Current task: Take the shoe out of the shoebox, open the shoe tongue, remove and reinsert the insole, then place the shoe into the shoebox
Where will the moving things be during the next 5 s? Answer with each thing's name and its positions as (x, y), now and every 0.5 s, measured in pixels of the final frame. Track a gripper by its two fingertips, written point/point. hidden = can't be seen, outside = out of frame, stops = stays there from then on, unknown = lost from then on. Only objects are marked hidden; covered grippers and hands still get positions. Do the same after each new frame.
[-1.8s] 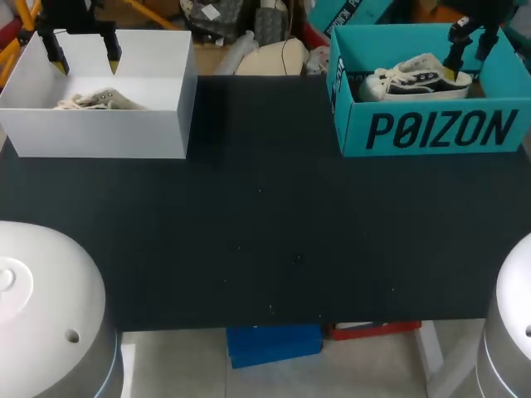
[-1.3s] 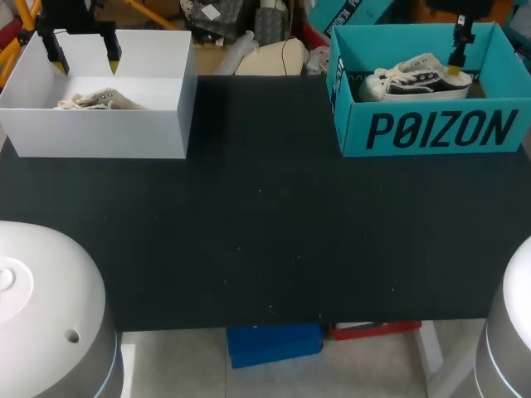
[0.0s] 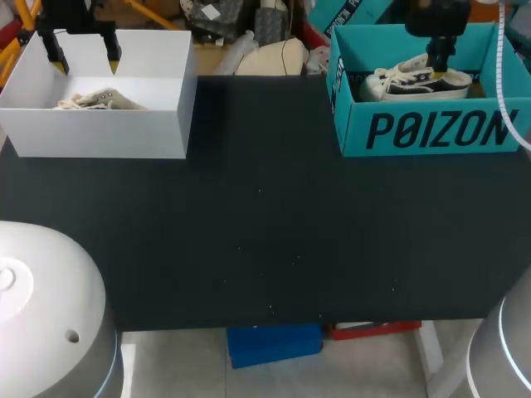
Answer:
black and white canvas sneaker: (416, 81) (416, 81) (416, 81) (416, 82) (425, 69) (445, 38) (407, 21) (335, 41) (290, 101) (282, 142) (275, 182)
robot's right gripper: (433, 79)/(429, 68) (428, 88)/(425, 79) (426, 104)/(423, 95) (423, 97)/(422, 97) (434, 78)/(434, 77) (451, 46)/(451, 46) (412, 26)/(413, 26) (331, 52)/(331, 51) (280, 129)/(280, 128) (287, 175)/(287, 174) (281, 200)/(281, 199)

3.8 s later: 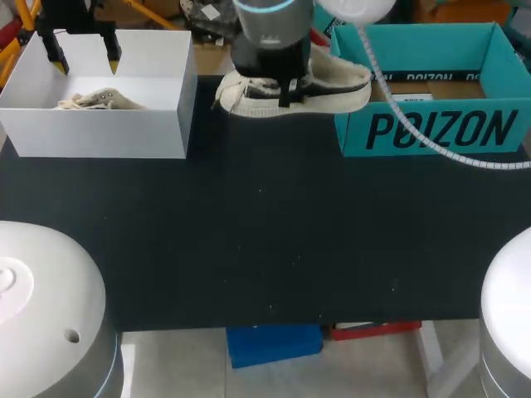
black and white canvas sneaker: (293, 85) (285, 126) (278, 166) (272, 194) (272, 201) stops
robot's right gripper: (298, 102)/(298, 101) (285, 162)/(285, 161) (284, 191)/(284, 190) (277, 210)/(277, 210) (283, 221)/(283, 211) (285, 198)/(288, 163) (309, 189)/(301, 152) (316, 189)/(307, 152) stops

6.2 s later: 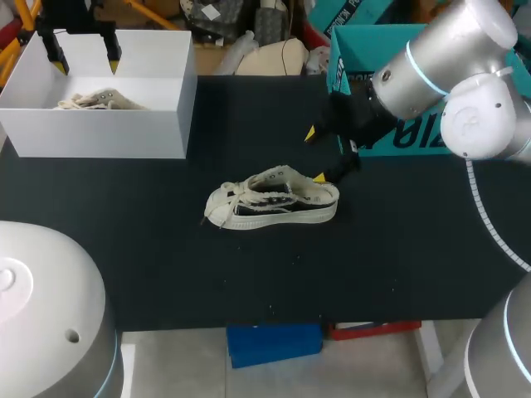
robot's left gripper: (68, 71)/(111, 71) (68, 71)/(111, 71) (68, 71)/(111, 71) (68, 71)/(111, 71) (68, 71)/(111, 71) (68, 71)/(111, 71) (68, 71)/(111, 71) (98, 79)/(142, 80) (127, 106)/(172, 111) (136, 112)/(182, 116) (184, 147)/(229, 153)
robot's right gripper: (314, 183)/(308, 147) (319, 203)/(319, 167) (319, 209)/(318, 175) (320, 209)/(317, 176) (317, 215)/(314, 182) (314, 220)/(311, 188) stops

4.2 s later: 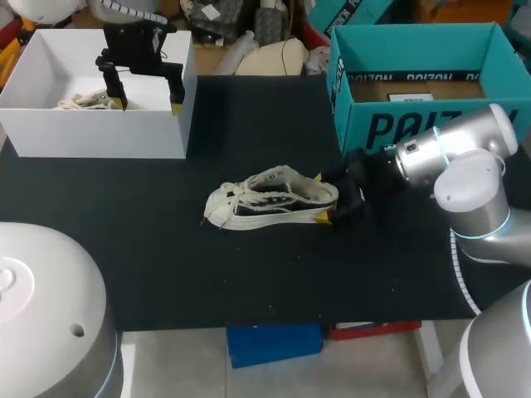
robot's left gripper: (127, 106)/(171, 111) (157, 126)/(204, 131) (197, 155)/(242, 161) (231, 177)/(273, 189) (252, 178)/(291, 190) (250, 183)/(284, 197) (262, 189)/(273, 194) (268, 177)/(270, 178) (247, 166)/(249, 167) (221, 169)/(225, 171) (190, 161)/(223, 171)

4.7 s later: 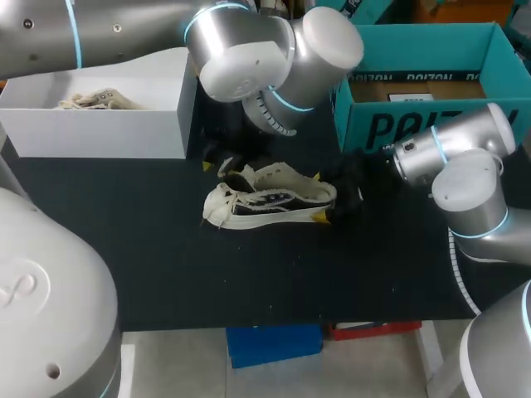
robot's left gripper: (205, 166)/(221, 171) (182, 164)/(220, 176) (177, 168)/(214, 181) (190, 142)/(230, 163) (228, 147)/(242, 159) (239, 154)/(239, 154) (259, 147)/(259, 147) (270, 162)/(270, 162) (271, 158)/(271, 158) (274, 168)/(274, 168) (280, 179)/(280, 179)

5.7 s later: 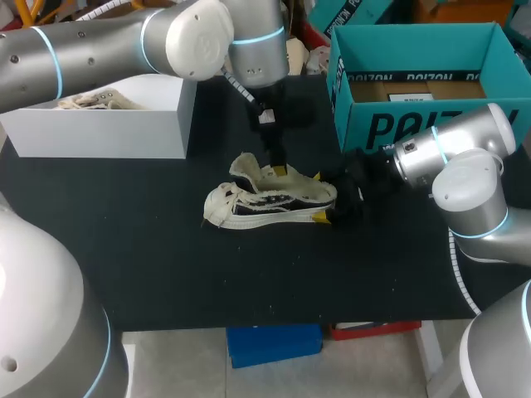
robot's left gripper: (284, 177)/(284, 177) (283, 190)/(283, 190) (287, 211)/(287, 211) (287, 216)/(287, 216) (288, 212)/(288, 219) (286, 209)/(286, 220) (280, 208)/(279, 220) (274, 205)/(275, 212) (269, 208)/(270, 211) (271, 207)/(271, 209) (276, 198)/(276, 200)

